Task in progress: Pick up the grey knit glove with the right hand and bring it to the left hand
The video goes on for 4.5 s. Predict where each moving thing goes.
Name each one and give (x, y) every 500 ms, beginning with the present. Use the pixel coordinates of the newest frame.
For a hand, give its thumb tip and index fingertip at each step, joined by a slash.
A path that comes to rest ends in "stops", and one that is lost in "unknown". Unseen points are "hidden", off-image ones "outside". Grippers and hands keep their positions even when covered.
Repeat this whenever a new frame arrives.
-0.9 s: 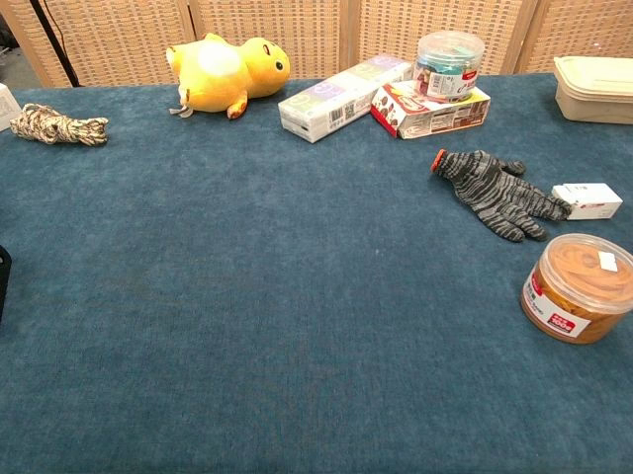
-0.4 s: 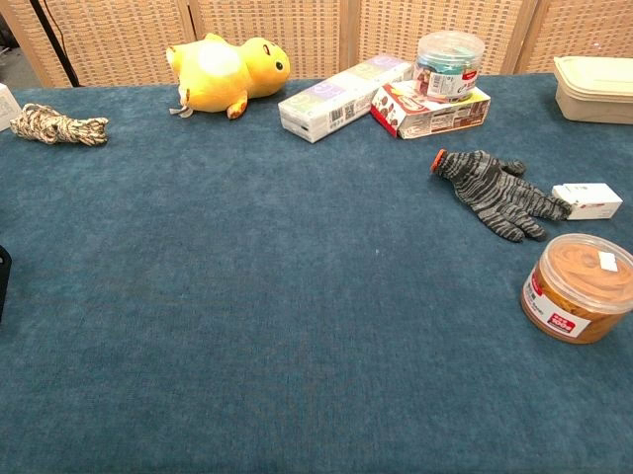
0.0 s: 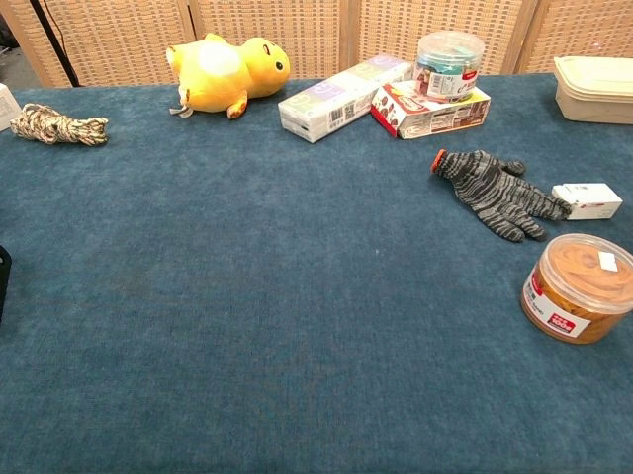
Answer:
grey knit glove: (497, 194) (497, 194) (497, 194) (497, 194) (498, 178) (461, 161) (395, 135) (343, 121) (341, 123) (335, 117)
left robot hand: outside outside outside outside outside outside outside (92, 199)/(213, 77) (112, 211)/(243, 91) (145, 205)/(268, 71)
right robot hand: outside (533, 178)/(525, 71) (504, 211)/(498, 123) (489, 217)/(484, 151) (494, 169)/(489, 147) (455, 152)/(446, 127) (391, 125)/(381, 95) (341, 111)/(330, 77) (340, 112)/(329, 79) (334, 108)/(322, 73)

